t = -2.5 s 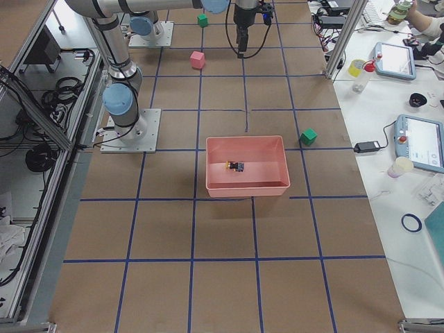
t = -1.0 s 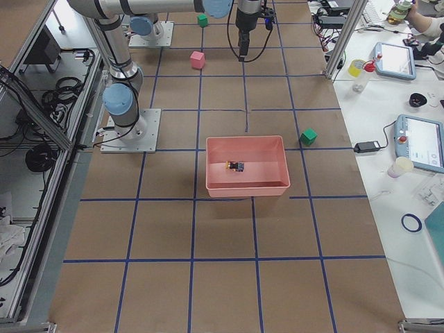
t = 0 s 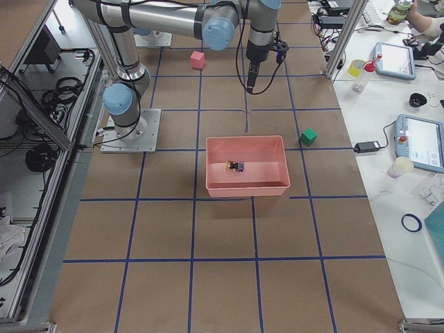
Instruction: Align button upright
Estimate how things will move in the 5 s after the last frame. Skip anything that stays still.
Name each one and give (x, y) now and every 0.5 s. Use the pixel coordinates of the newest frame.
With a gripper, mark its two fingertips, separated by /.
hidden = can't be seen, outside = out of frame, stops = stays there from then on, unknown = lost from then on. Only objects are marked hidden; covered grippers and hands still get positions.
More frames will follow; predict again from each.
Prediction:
black push button with yellow cap: (235, 166) (235, 166) (235, 166) (235, 166) (235, 166) (235, 165) (235, 164) (235, 163) (237, 161) (244, 153) (253, 143)
robot's right gripper: (253, 77)/(249, 92) (259, 111)/(256, 126) (255, 133)/(251, 149) (250, 146)/(243, 162) (248, 151)/(240, 166) (247, 154)/(240, 169) (246, 155)/(238, 170) (242, 160)/(239, 167) (246, 159)/(242, 166) (251, 152)/(248, 159) (260, 141)/(257, 148)

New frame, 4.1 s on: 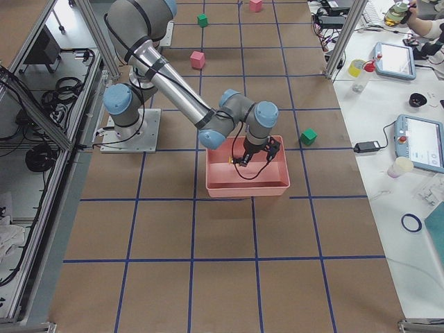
black push button with yellow cap: (238, 161) (246, 151) (254, 140) (257, 119) (261, 98) (264, 79) (265, 72) (264, 69) (263, 66) (261, 67) (258, 69)
robot's right gripper: (247, 158)/(243, 165) (253, 150)/(249, 157) (264, 135)/(261, 142) (271, 107)/(269, 113) (272, 88)/(270, 94) (271, 74)/(270, 80) (272, 68)/(270, 74) (272, 63)/(270, 69) (269, 62)/(267, 67) (266, 63)/(265, 68) (263, 66)/(262, 71)

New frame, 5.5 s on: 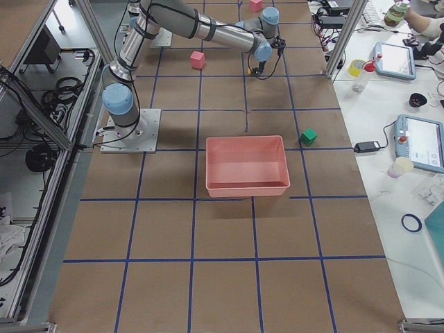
robot's left gripper: outside outside (245, 4)/(245, 13) (244, 30)/(244, 39) (247, 47)/(246, 56) (245, 59)/(246, 67) (247, 65)/(248, 74) (249, 67)/(251, 75) (252, 67)/(254, 75) stops
robot's right gripper: (264, 61)/(261, 71) (266, 51)/(266, 64) (263, 53)/(265, 67) (257, 56)/(257, 72) (255, 56)/(255, 73) (254, 59)/(255, 74) (246, 56)/(247, 71) (240, 58)/(241, 72) stops

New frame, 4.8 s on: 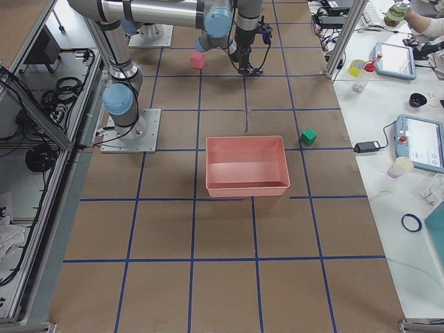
black push button with yellow cap: (255, 71) (256, 67) (256, 62) (256, 58) (255, 55) (253, 55) (251, 63) (249, 67) stops
robot's left gripper: (254, 69)/(255, 75) (256, 66)/(256, 70) (255, 60)/(256, 65) (250, 58)/(251, 61) (244, 60)/(247, 63) (247, 60)/(252, 63) (248, 63)/(253, 66) (246, 66)/(250, 68) stops

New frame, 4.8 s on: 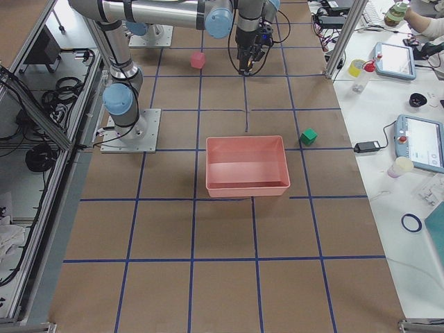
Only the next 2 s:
robot's left gripper: (246, 65)/(251, 67) (245, 59)/(256, 63) (248, 36)/(254, 41) (242, 1)/(242, 9) outside

